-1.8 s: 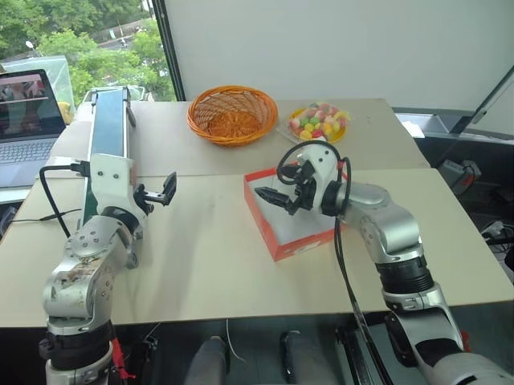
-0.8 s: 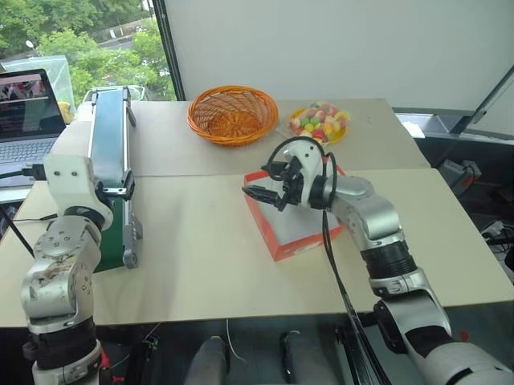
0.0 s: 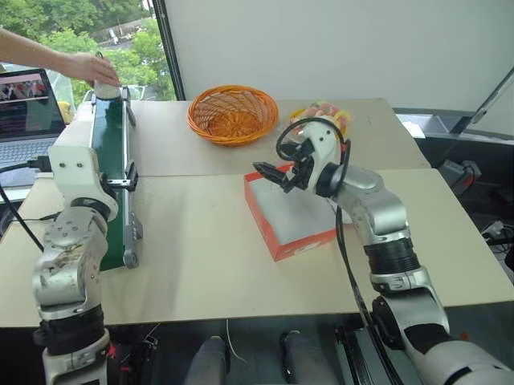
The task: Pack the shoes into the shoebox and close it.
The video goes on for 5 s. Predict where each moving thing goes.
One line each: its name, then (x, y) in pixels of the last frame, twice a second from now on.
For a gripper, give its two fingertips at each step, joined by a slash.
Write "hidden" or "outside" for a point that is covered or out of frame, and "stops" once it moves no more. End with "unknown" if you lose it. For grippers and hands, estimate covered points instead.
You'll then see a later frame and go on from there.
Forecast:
white sneaker with brown markings: (105, 79) (104, 105) (106, 123) (102, 149) (104, 173) (130, 153) (188, 131) (225, 118) (230, 109) (250, 107) (268, 111)
left gripper: (133, 160)/(80, 162) (130, 166)/(77, 168) (104, 171)/(59, 178) (108, 161)/(69, 168) (112, 169)/(84, 176) (136, 151)/(111, 158) (193, 131)/(172, 132) (228, 116)/(210, 114) (232, 106)/(215, 105) (251, 109)/(235, 107) (269, 116)/(251, 115)
right gripper: (253, 164)/(276, 147) (240, 170)/(262, 151) (218, 184)/(239, 160) (207, 188)/(226, 160) (208, 185)/(228, 157) (214, 176)/(235, 150) (231, 149)/(257, 133) (241, 133)/(268, 125) (243, 127)/(269, 121) (251, 97)/(270, 95) (258, 74)/(270, 75)

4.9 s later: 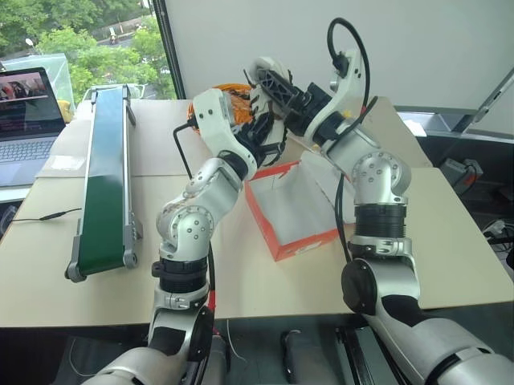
white sneaker with brown markings: (268, 109) (269, 119) (269, 128) (287, 163) (299, 204) (299, 203) (294, 202) stops
left gripper: (271, 112)/(254, 111) (259, 133)/(240, 132) (246, 153)/(226, 153) (236, 160)/(215, 158) (243, 164)/(222, 160) (243, 159)/(221, 155) (245, 156)/(223, 151) (181, 156)/(142, 155) (128, 157)/(78, 160) (118, 160)/(69, 164) (108, 163)/(61, 168)
right gripper: (258, 71)/(269, 73) (261, 84)/(272, 84) (264, 96)/(275, 95) (278, 142)/(288, 137) (285, 192)/(295, 186) (282, 190)/(294, 181) (275, 174)/(288, 158) (253, 168)/(268, 144) (234, 169)/(251, 141) (224, 174)/(242, 147) (214, 180)/(233, 154)

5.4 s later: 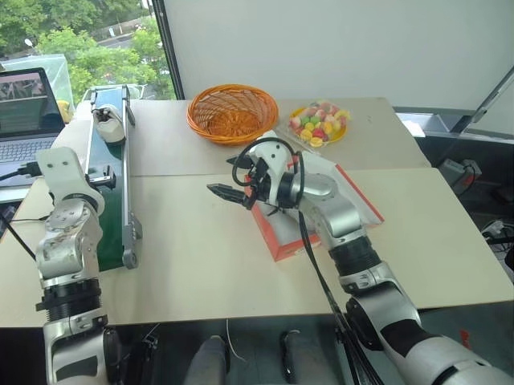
white sneaker with brown markings: (109, 124) (109, 148) (114, 166) (129, 146) (218, 116) (261, 119) (263, 126) (269, 126) (280, 143) (280, 177) (282, 203)
left gripper: (108, 165)/(63, 170) (125, 161)/(85, 167) (126, 168)/(98, 176) (137, 156)/(111, 160) (213, 132)/(196, 131) (251, 134)/(235, 131) (259, 141)/(241, 139) (236, 146)/(213, 148) (199, 153)/(174, 159) (206, 155)/(181, 159) (211, 155)/(185, 158)
right gripper: (206, 185)/(226, 160) (207, 188)/(226, 162) (211, 189)/(231, 164) (214, 188)/(234, 164) (249, 97)/(263, 98) (262, 93)/(275, 95) (267, 102)/(277, 103) (274, 107)/(283, 106) (280, 124)/(290, 122) (276, 159)/(286, 156) (276, 191)/(285, 185)

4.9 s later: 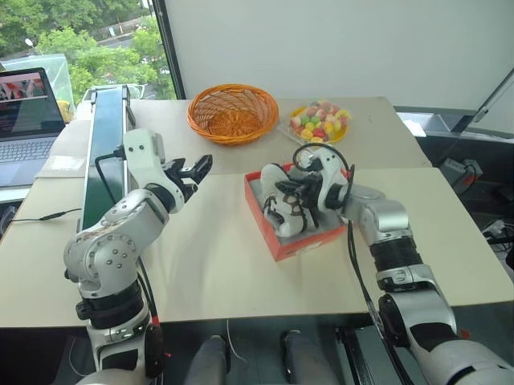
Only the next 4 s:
white sneaker with brown markings: (283, 201) (280, 212) (278, 215) (280, 216) (278, 217) (278, 217) (278, 217) hidden hidden
red shoebox with hinged lid: (299, 208) (301, 205) (300, 205) (301, 206) (299, 206) (300, 203) (300, 199) (286, 209) (288, 210)
left gripper: (211, 155)/(185, 158) (212, 154)/(185, 157) (222, 159)/(195, 157) (250, 189)/(228, 174) (261, 202)/(243, 179) (254, 210)/(239, 185) (246, 220)/(232, 195) (246, 221)/(232, 197) (243, 217)/(226, 195)
right gripper: (275, 184)/(285, 180) (275, 211)/(284, 203) (275, 217)/(285, 209) (314, 209)/(326, 201) (348, 259)/(348, 245) (348, 244)/(349, 229) (339, 221)/(345, 211) (292, 222)/(305, 220) (276, 201)/(285, 194)

